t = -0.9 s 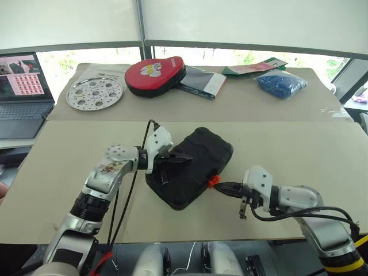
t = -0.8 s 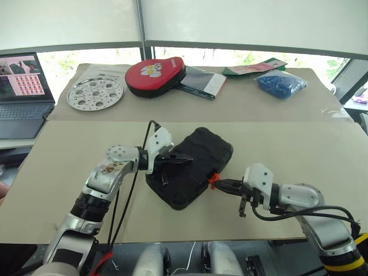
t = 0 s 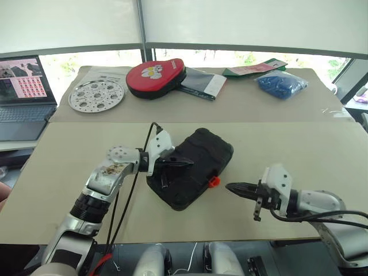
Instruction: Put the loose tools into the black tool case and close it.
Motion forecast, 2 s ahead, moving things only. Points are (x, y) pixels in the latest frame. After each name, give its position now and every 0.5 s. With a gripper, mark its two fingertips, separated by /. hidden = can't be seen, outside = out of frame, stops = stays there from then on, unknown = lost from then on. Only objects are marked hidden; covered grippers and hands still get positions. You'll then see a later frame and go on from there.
right gripper: (225, 185)/(225, 187) (215, 186)/(215, 188) (212, 181)/(212, 182) stops

